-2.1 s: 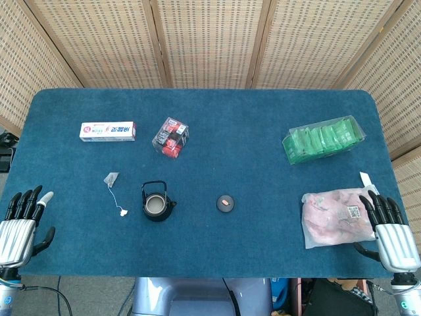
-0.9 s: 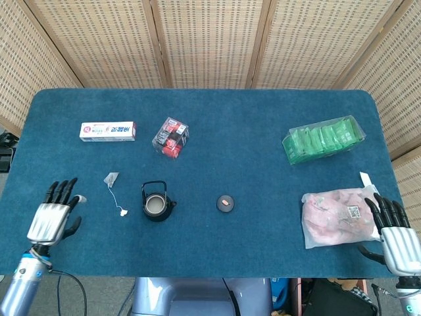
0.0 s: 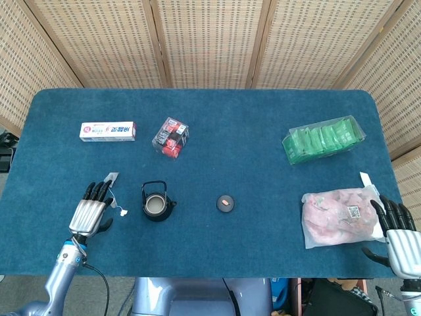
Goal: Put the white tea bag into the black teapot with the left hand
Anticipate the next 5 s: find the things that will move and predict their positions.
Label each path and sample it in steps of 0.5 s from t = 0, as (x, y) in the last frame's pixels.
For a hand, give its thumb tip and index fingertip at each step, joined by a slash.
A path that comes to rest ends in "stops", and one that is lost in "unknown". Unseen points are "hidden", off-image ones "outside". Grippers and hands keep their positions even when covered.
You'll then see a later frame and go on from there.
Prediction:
left robot hand: (112, 219)/(114, 207) (122, 219)/(124, 208) (125, 219)/(126, 209) (126, 219)/(127, 209) (126, 218)/(127, 209) (125, 217)/(126, 210) (125, 215)/(126, 211) (125, 214)/(125, 211) (123, 213)/(125, 211) (122, 211)/(123, 210) (120, 205)/(122, 205)
right robot hand: (362, 248)/(371, 200) (366, 249)/(375, 202) (368, 251)/(378, 203) (369, 251)/(379, 203) stops

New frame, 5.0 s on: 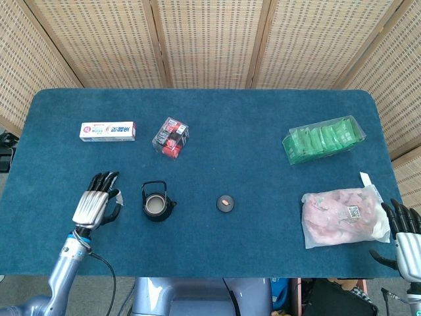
white tea bag with string and tag: (112, 180) (122, 197) (134, 207) (141, 203) (153, 204) stops
left robot hand: (120, 205)/(122, 205) (116, 198)/(119, 198) (123, 197)/(126, 196) (134, 196)/(138, 195) (140, 193)/(144, 194) (139, 195)/(143, 196) (128, 201)/(132, 201) (115, 209)/(118, 209) (112, 216)/(118, 206) (108, 227)/(116, 197) (104, 226)/(114, 191)

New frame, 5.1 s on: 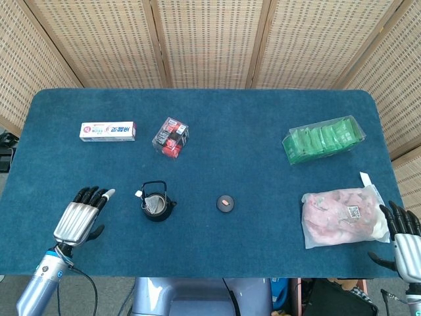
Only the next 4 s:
left robot hand: (103, 225)/(114, 190) (107, 223)/(125, 197) (126, 223)/(142, 202) (136, 222)/(150, 205) (138, 223)/(152, 207) (137, 225)/(152, 206) (121, 222)/(133, 197) (86, 217)/(89, 180) (57, 231)/(53, 193)
right robot hand: (368, 252)/(380, 205) (368, 252)/(379, 205) (368, 253)/(379, 206) (369, 253)/(380, 206) (369, 254)/(381, 207) (369, 254)/(381, 207) (368, 253)/(379, 206) (362, 250)/(372, 202) (353, 248)/(359, 201)

